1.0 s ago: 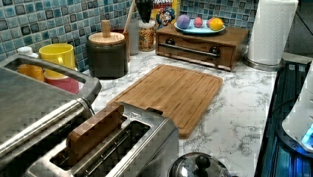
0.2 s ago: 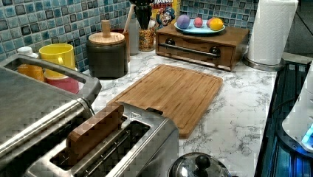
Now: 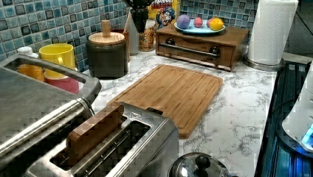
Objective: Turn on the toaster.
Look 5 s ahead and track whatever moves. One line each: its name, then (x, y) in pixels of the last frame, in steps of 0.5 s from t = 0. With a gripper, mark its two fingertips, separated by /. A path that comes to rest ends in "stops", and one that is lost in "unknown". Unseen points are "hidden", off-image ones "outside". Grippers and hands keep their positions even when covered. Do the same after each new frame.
brown wooden toast slice: (95, 135) (95, 135) (95, 135) (95, 135) (95, 135) (95, 135) (95, 136) (96, 139) (95, 148) (93, 153) (93, 153)
black robot gripper: (140, 32)/(142, 31) (134, 42)/(136, 41) (129, 55)/(131, 53) (141, 72)/(144, 70) (153, 89)/(156, 88) (151, 98)/(154, 96) (148, 103)/(150, 102) (154, 115)/(156, 113) (153, 126)/(155, 124) (151, 131)/(153, 129) (149, 131)/(152, 129)

